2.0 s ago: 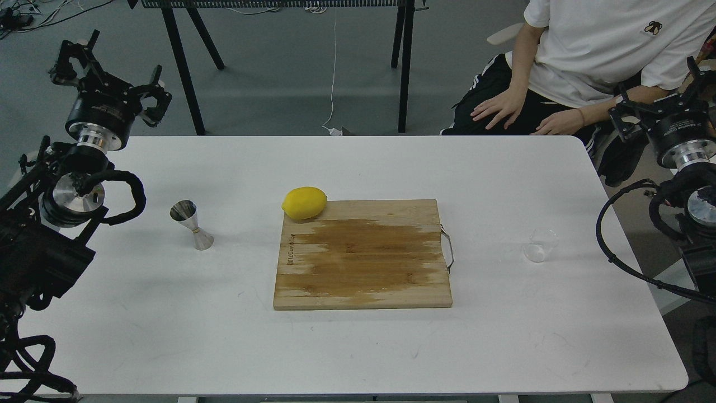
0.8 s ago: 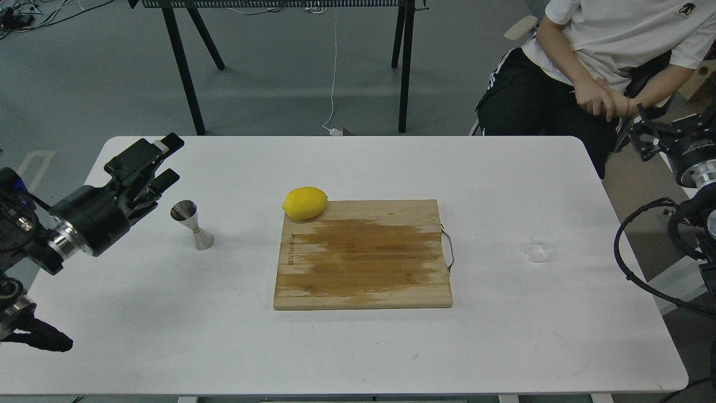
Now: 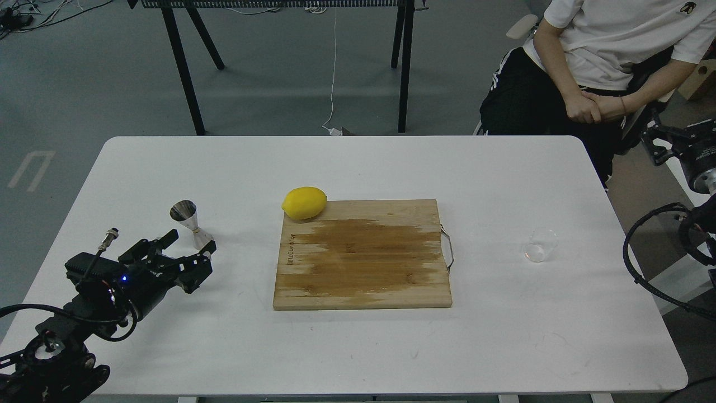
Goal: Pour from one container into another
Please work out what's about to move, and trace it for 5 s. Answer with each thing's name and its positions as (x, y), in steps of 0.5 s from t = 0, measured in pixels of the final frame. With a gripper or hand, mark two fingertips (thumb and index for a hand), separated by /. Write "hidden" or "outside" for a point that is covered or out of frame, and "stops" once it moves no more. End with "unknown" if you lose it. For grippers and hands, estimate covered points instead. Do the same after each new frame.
steel double-cone jigger: (192, 225) (192, 225) (196, 211) (239, 184) (357, 189) (367, 218) (360, 224) stops
robot's left gripper: (214, 246)/(180, 234) (212, 229)/(187, 222) (207, 221)/(203, 220) (249, 161)/(246, 159) (373, 201)/(371, 199) (376, 226)/(372, 223) (377, 230)/(360, 217) (392, 239)/(365, 218) (350, 228)/(323, 207) (302, 210)/(271, 187) (209, 75)/(207, 105)
robot's right gripper: outside/(661, 106) outside/(660, 107) outside/(662, 107) outside/(664, 111) outside/(675, 127) outside/(678, 127) outside/(678, 128) outside/(678, 128) outside/(682, 132) outside/(683, 143) outside/(704, 143)

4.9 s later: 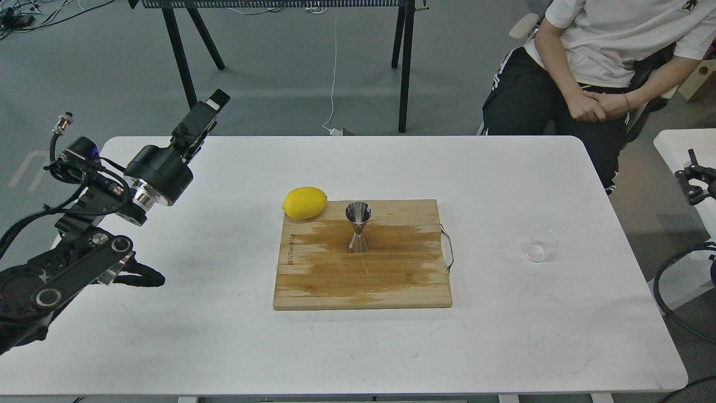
small clear glass cup: (540, 246) (540, 246) (540, 246) (540, 246) (540, 246) (538, 243) (536, 241) (512, 206) (441, 184) (401, 179) (372, 183)
human hand on the left: (604, 109)/(601, 120) (604, 109)/(601, 120) (604, 109)/(601, 120) (604, 109)/(601, 120) (601, 110)/(598, 121) (587, 119)/(581, 130) (572, 128)/(564, 139) stops
robot's left gripper: (220, 88)/(211, 113) (100, 38)/(157, 76) (71, 62)/(133, 90) (77, 67)/(136, 97) (49, 50)/(112, 83) (45, 59)/(106, 92) (49, 58)/(109, 91) (46, 56)/(107, 90) stops
robot's right gripper: outside/(700, 147) outside/(703, 144) (673, 214)/(619, 227) (612, 247)/(563, 258) (566, 245)/(523, 255) (558, 243)/(520, 251) (538, 239)/(524, 242) (517, 198)/(503, 203) (440, 170)/(429, 181) (398, 163)/(390, 176) (369, 164)/(364, 178)

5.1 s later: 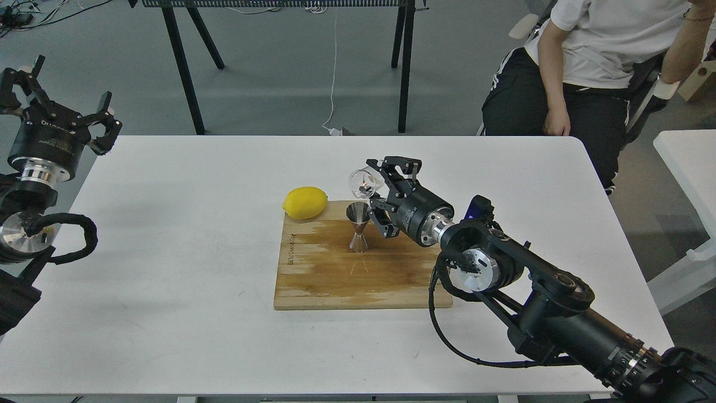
small clear glass cup: (367, 184) (355, 197) (359, 192) (365, 187) (368, 184) (364, 186) (363, 187) (363, 184) (359, 187) (362, 185) (386, 181)
robot's right gripper: (366, 165)/(362, 179) (352, 176)/(352, 190) (358, 173)/(357, 186) (367, 164)/(366, 177) (365, 166)/(367, 178) (360, 169)/(364, 180) (361, 167)/(366, 178) (360, 164)/(365, 174) (357, 167)/(363, 176) (357, 168)/(363, 177) (364, 164)/(370, 172)

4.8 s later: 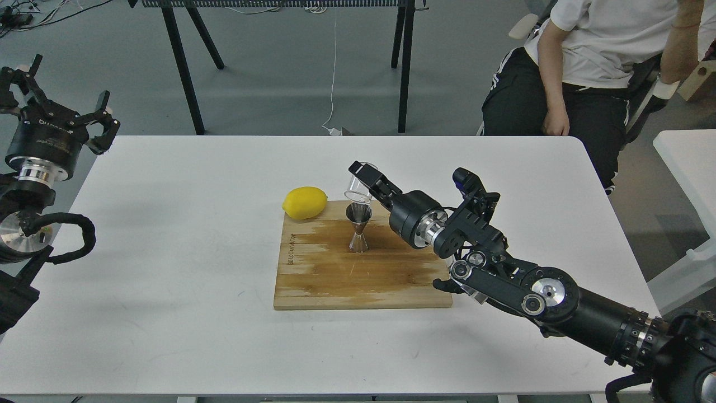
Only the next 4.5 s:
small clear glass cup: (361, 186) (441, 170) (501, 188) (523, 226) (527, 236) (529, 238) stops
robot's right gripper: (354, 168)/(361, 177) (425, 136)/(423, 150) (527, 182)/(513, 189) (523, 227)/(506, 232) (538, 228)/(509, 234) (532, 228)/(516, 232) (546, 235)/(510, 241) (560, 203)/(517, 211) (625, 95)/(571, 114) (664, 22)/(600, 45)

